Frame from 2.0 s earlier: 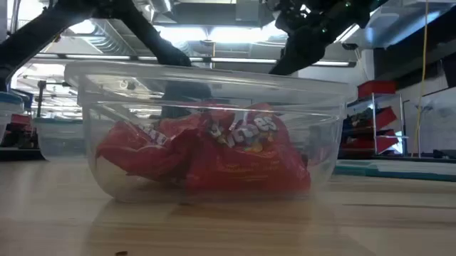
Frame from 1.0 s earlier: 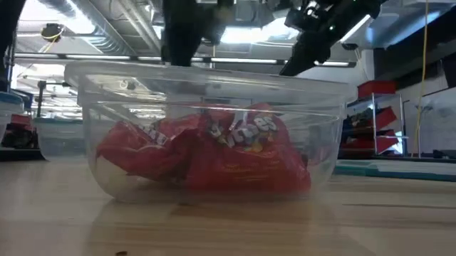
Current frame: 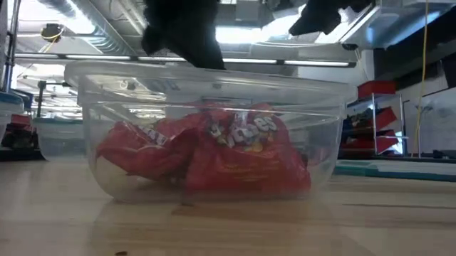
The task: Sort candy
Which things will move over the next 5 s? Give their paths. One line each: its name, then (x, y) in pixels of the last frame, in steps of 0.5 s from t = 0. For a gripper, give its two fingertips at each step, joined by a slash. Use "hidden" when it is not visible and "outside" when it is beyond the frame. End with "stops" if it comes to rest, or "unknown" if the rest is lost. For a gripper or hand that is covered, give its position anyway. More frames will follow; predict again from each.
left gripper: (148, 54)/(225, 75) (117, 37)/(206, 52) (86, 20)/(188, 29) (81, 17)/(185, 24) (81, 18)/(185, 24) (80, 19)/(184, 26) (78, 27)/(183, 36) (71, 24)/(177, 34) (72, 25)/(178, 34) (78, 23)/(192, 18) (77, 25)/(190, 23)
right gripper: (291, 33)/(328, 33) (266, 64)/(292, 65) (241, 95)/(257, 98) (232, 71)/(244, 74) (247, 98)/(259, 102) (293, 52)/(302, 56) outside outside outside (416, 155)/(429, 158) (430, 159)/(443, 164)

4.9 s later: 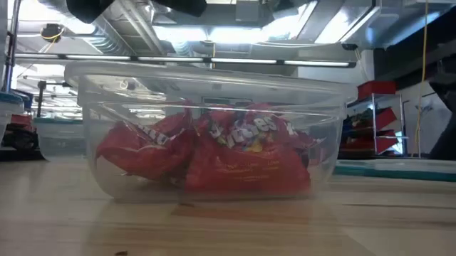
clear plastic container: (212, 131) (212, 131) (212, 131) (226, 132) (243, 134) (248, 135) (248, 135) (248, 135) stops
clear lid with teal rim: (395, 169) (394, 166) (385, 114) (318, 72) (276, 50) (261, 40) (261, 48) (261, 57) (260, 64) (258, 71) (261, 73)
closed container with teal lid: (7, 121) (7, 121) (7, 121) (28, 128) (49, 130) (53, 129) (53, 129) (53, 129) (53, 129) (53, 129) (39, 126)
red Skittles packet: (248, 153) (248, 153) (248, 153) (256, 153) (268, 154) (271, 154) (271, 154) (272, 153) (273, 153) (274, 153) (277, 153)
crumpled red Skittles packet: (148, 148) (148, 148) (148, 148) (160, 147) (174, 147) (177, 147) (177, 147) (177, 147) (176, 148) (175, 148) (179, 148)
purple Skittles packet: (292, 142) (292, 142) (292, 142) (303, 143) (316, 143) (319, 143) (319, 143) (320, 143) stops
left gripper: (87, 23)/(199, 16) (36, 34)/(151, 48) (48, 94)/(63, 101) (58, 98)/(95, 111) (63, 100)/(151, 104) (56, 53)/(159, 42) (48, 39)/(154, 24) (55, 45)/(137, 35) (66, 53)/(116, 50) (76, 61)/(95, 65) (64, 82)/(76, 87)
right gripper: (429, 158)/(442, 161) (435, 165)/(449, 175) (410, 70)/(418, 80) outside outside (306, 3)/(329, 11) (311, 3)/(331, 8) (330, 20)/(346, 26) (351, 42)/(364, 49) (373, 63)/(383, 72) (378, 87)/(387, 98)

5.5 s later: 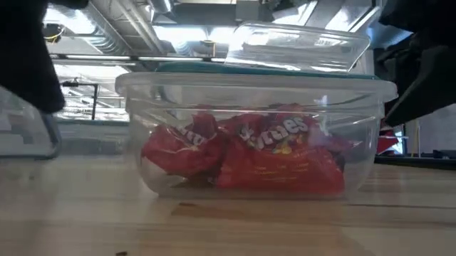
clear plastic container: (256, 134) (256, 134) (256, 134) (256, 134) (256, 134) (256, 134) (256, 134) (256, 134) (256, 134) (250, 134) (244, 134)
clear lid with teal rim: (265, 74) (265, 74) (265, 74) (268, 57) (264, 45) (253, 49) (253, 63) (257, 69) (261, 75) (255, 67) (249, 59)
red Skittles packet: (280, 153) (280, 153) (280, 153) (280, 153) (280, 153) (280, 153) (280, 153) (280, 153) (280, 153) (275, 153) (270, 153)
crumpled red Skittles packet: (184, 147) (184, 147) (184, 147) (184, 147) (184, 147) (184, 147) (184, 147) (184, 147) (184, 147) (176, 147) (169, 148)
left gripper: (46, 107)/(57, 112) (13, 75)/(24, 79) (66, 132)/(76, 139) (107, 105)/(119, 111) (122, 90)/(135, 95) (109, 94)/(120, 100) (112, 98)/(120, 104) (113, 95)/(121, 101) (114, 92)/(123, 98) (107, 93)/(117, 99) (100, 94)/(112, 100)
right gripper: (379, 112)/(389, 125) (379, 112)/(389, 126) (370, 128)/(379, 138) (371, 104)/(383, 117) (371, 83)/(385, 99) (370, 73)/(387, 90) (372, 78)/(390, 95) (375, 99)/(390, 113) (378, 119)/(390, 131) (375, 108)/(386, 123) (372, 96)/(382, 116)

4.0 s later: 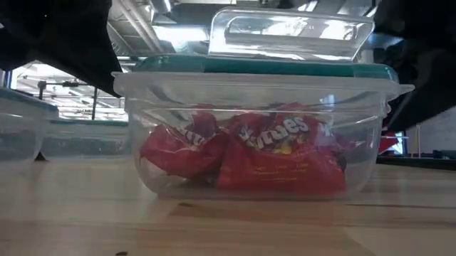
clear plastic container: (256, 134) (250, 134) (244, 134) (240, 134) (239, 133) (238, 133) (238, 133) (238, 133) (238, 133) (238, 133) (247, 133)
clear lid with teal rim: (261, 75) (255, 67) (249, 59) (245, 55) (244, 59) (244, 65) (250, 66) (228, 62) (223, 62) (224, 63) (242, 66)
red Skittles packet: (280, 153) (275, 153) (270, 153) (266, 153) (263, 153) (262, 153) (262, 153) (261, 153) (261, 153) (261, 153) (269, 153)
crumpled red Skittles packet: (184, 147) (176, 147) (169, 148) (163, 148) (161, 148) (159, 148) (159, 148) (158, 148) (157, 148) (157, 148) (168, 148)
left gripper: (114, 92)/(123, 98) (107, 93)/(117, 99) (100, 94)/(112, 100) (89, 95)/(100, 102) (70, 98)/(80, 103) (76, 117)/(85, 122) (83, 94)/(95, 101) (79, 73)/(93, 79) (85, 60)/(102, 66) (78, 62)/(93, 68) (91, 85)/(103, 90)
right gripper: (378, 119)/(390, 131) (375, 108)/(386, 123) (372, 96)/(382, 116) (371, 91)/(380, 112) (371, 96)/(381, 116) (371, 119)/(383, 133) (372, 131)/(387, 140) (372, 109)/(383, 126) (372, 125)/(394, 133) (374, 134)/(406, 135) (381, 125)/(407, 127)

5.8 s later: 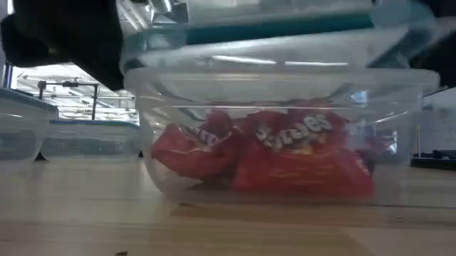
clear plastic container: (279, 134) (286, 134) (288, 135) (282, 134) (282, 134) (271, 135) (243, 137) (215, 139) (220, 139) (225, 139) (231, 139)
clear lid with teal rim: (276, 51) (286, 65) (289, 67) (284, 67) (284, 67) (272, 73) (243, 88) (214, 103) (219, 104) (224, 105) (229, 105)
red Skittles packet: (302, 153) (311, 155) (313, 155) (309, 154) (309, 154) (292, 154) (249, 152) (205, 151) (206, 150) (208, 150) (212, 149)
crumpled red Skittles packet: (198, 148) (203, 148) (207, 148) (202, 148) (202, 148) (194, 148) (175, 149) (155, 150) (160, 150) (164, 149) (169, 149)
purple Skittles packet: (356, 147) (368, 146) (372, 146) (369, 146) (369, 146) (349, 147) (299, 147) (249, 148) (249, 147) (251, 147) (255, 147)
left gripper: (114, 87)/(125, 90) (116, 76)/(129, 78) (115, 50)/(139, 46) (131, 23)/(179, 19) (190, 38)/(249, 43) (200, 60)/(252, 57) (210, 78)/(259, 77) (221, 96)/(265, 96) (222, 97)/(272, 99) (224, 98)/(278, 101) (227, 97)/(284, 100)
right gripper: (399, 64)/(412, 74) (425, 76)/(440, 86) (431, 60)/(448, 70) (427, 50)/(446, 60) (410, 54)/(435, 68) (379, 72)/(407, 89) (338, 100)/(364, 116) (298, 128)/(321, 142) (306, 132)/(321, 144) (312, 128)/(321, 137) (315, 115)/(322, 119)

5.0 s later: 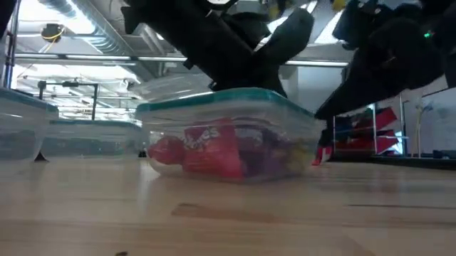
clear plastic container: (231, 139) (228, 135) (228, 135) (244, 135) (322, 132) (288, 135) (261, 136) (262, 135) (255, 139) (249, 139) (249, 140)
clear lid with teal rim: (229, 105) (227, 81) (227, 81) (243, 80) (324, 75) (289, 87) (261, 92) (262, 86) (255, 97) (248, 101) (247, 102)
red Skittles packet: (212, 149) (239, 152) (239, 152) (260, 152) (365, 152) (338, 155) (324, 157) (340, 158) (329, 158) (316, 157) (311, 152)
crumpled red Skittles packet: (169, 149) (167, 149) (167, 149) (185, 151) (274, 156) (270, 156) (273, 157) (291, 158) (289, 156) (287, 156) (301, 154)
purple Skittles packet: (255, 147) (288, 144) (288, 144) (306, 145) (395, 149) (344, 145) (305, 142) (312, 142) (306, 142) (296, 143) (286, 142)
left gripper: (227, 97)/(284, 100) (214, 34)/(311, 44) (185, 49)/(257, 55) (165, 62)/(224, 65) (178, 71)/(274, 68) (191, 75)/(273, 75) (203, 75)/(269, 76) (213, 71)/(265, 68) (218, 83)/(275, 83) (218, 87)/(283, 87) (214, 87)/(305, 90)
right gripper: (315, 115)/(322, 119) (339, 102)/(346, 105) (341, 105)/(353, 104) (352, 104)/(370, 101) (403, 89)/(431, 89) (383, 93)/(401, 97) (371, 92)/(381, 100) (377, 98)/(388, 107) (357, 128)/(366, 146) (345, 99)/(345, 139) (343, 102)/(352, 107)

